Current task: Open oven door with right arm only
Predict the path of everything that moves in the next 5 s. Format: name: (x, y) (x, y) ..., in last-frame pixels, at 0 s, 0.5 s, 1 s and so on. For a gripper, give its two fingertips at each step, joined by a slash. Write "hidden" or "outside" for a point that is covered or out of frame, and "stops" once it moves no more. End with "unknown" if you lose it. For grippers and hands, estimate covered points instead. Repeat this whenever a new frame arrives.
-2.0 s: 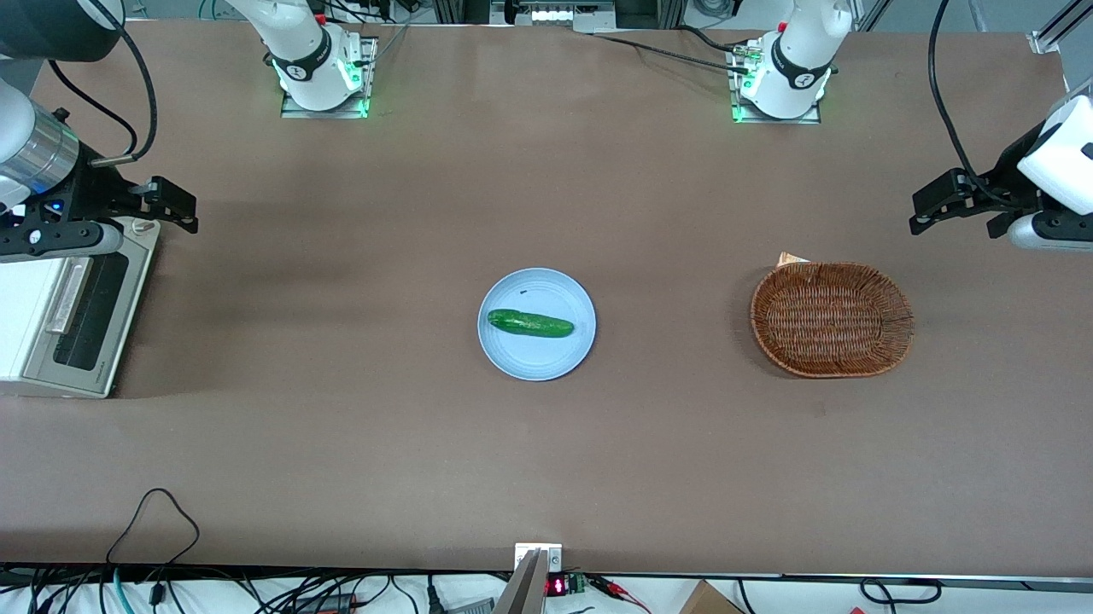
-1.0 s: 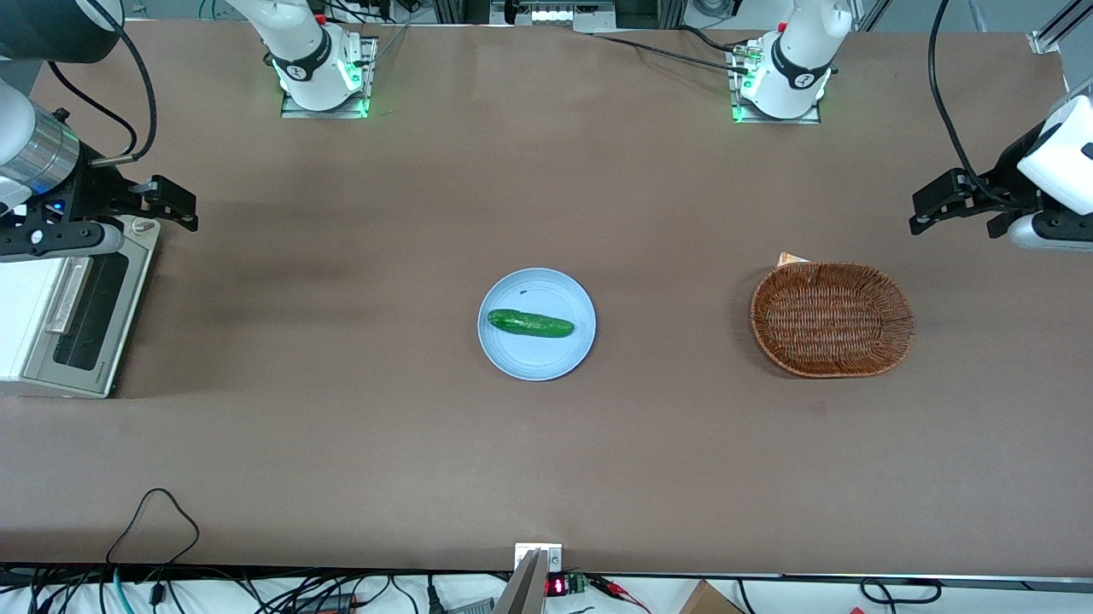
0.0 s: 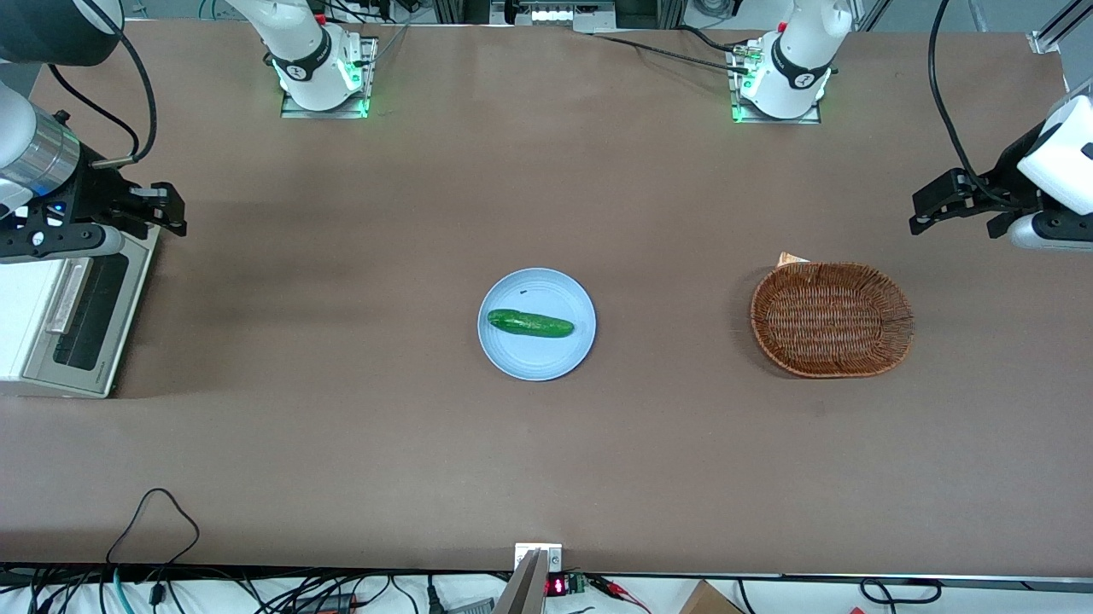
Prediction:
oven door with glass window: (89, 312) (89, 312) (89, 312) (89, 312) (89, 312) (89, 312) (89, 312) (89, 312) (94, 312) (105, 312) (122, 314)
left gripper: (184, 234)/(183, 210) (177, 240)/(176, 220) (170, 247)/(169, 230) (162, 254)/(162, 240) (115, 286)/(117, 275) (81, 303)/(83, 293) (73, 305)/(75, 295) (72, 305)/(74, 295) (83, 305)/(85, 295) (104, 305)/(105, 295) (138, 310)/(139, 300)

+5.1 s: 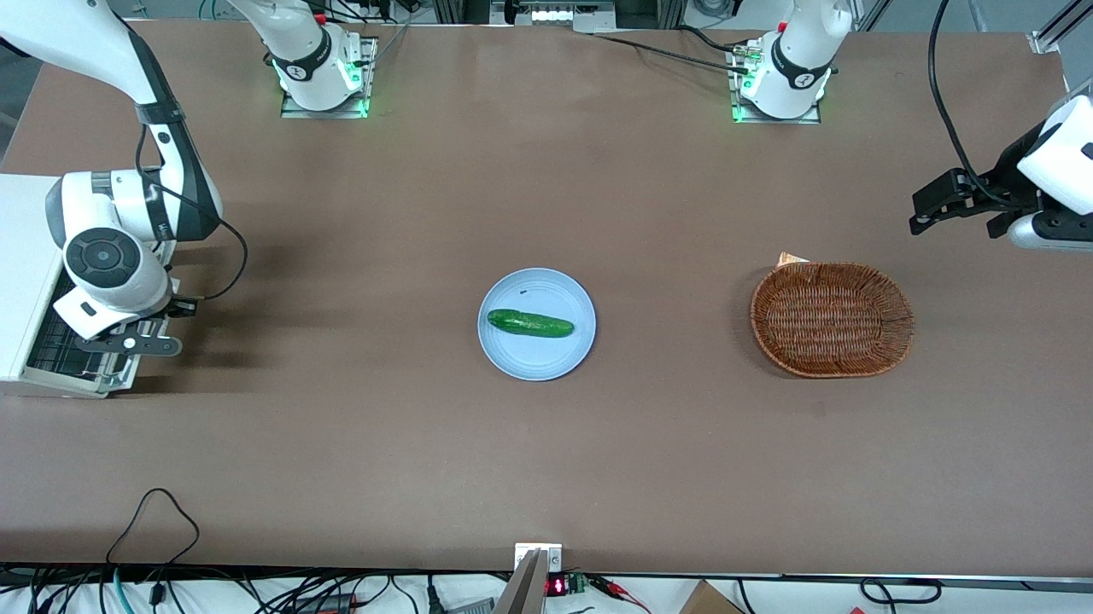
oven door with glass window: (125, 314) (135, 316) (152, 319) (160, 322) stops
left gripper: (142, 310)/(144, 300) (159, 314)/(160, 304) (184, 320)/(186, 310) (198, 326)/(199, 315) (202, 329)/(204, 319) (217, 329)/(219, 319) (246, 325)/(248, 314) (262, 315)/(265, 301) (224, 275)/(228, 254) (199, 242)/(200, 210) (217, 240)/(217, 213)

